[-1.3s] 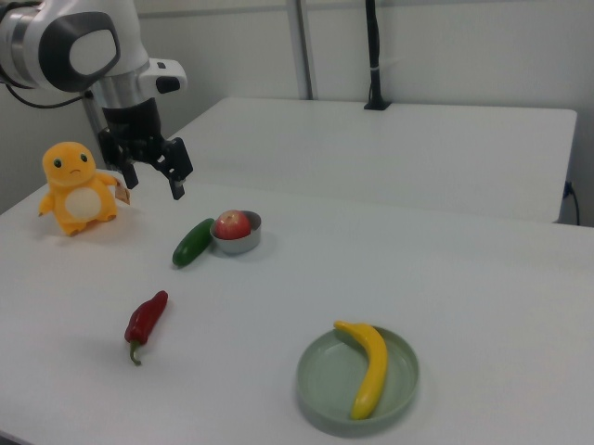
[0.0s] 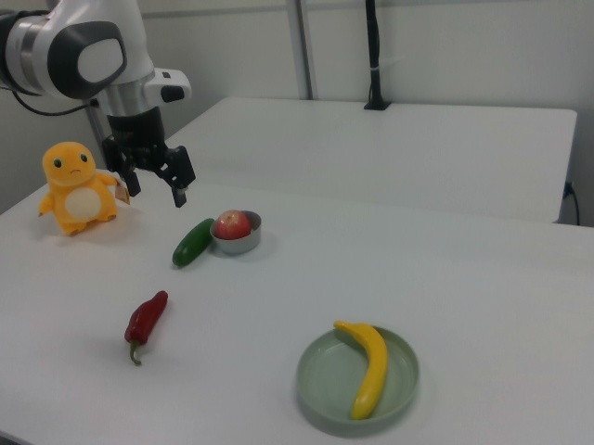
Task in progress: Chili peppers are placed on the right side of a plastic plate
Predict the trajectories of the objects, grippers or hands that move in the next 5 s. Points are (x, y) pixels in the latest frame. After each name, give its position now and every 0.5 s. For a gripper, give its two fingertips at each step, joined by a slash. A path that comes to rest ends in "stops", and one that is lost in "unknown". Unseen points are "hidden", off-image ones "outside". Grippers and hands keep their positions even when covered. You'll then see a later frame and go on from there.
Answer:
red chili pepper: (146, 322) (146, 322) (146, 322) (146, 322) (147, 321) (151, 319) (156, 316) (199, 307) (273, 293) (339, 296) (385, 338)
gripper: (181, 205)/(139, 195) (183, 210)/(141, 201) (177, 264)/(130, 257) (149, 318)/(103, 313) (161, 325)/(120, 319) (160, 328)/(128, 325) (155, 329)/(136, 327) (181, 298)/(163, 295) (275, 267)/(254, 264) (360, 307)/(336, 304) (432, 375)/(406, 371)

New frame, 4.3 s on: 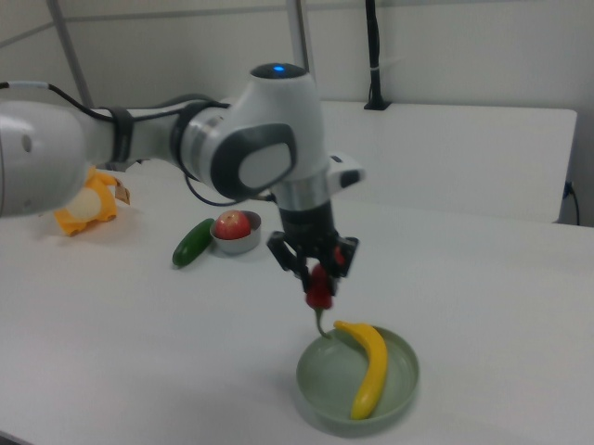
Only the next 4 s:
red chili pepper: (324, 283) (370, 325) (417, 367) (454, 400) stops
gripper: (332, 291)/(309, 289) (413, 352)/(388, 349) (463, 415)/(436, 410) (479, 411)/(424, 402) (478, 329)/(419, 316) (370, 239)/(322, 214) (248, 186)/(212, 158) (177, 183)/(142, 168) (196, 189)/(156, 179)

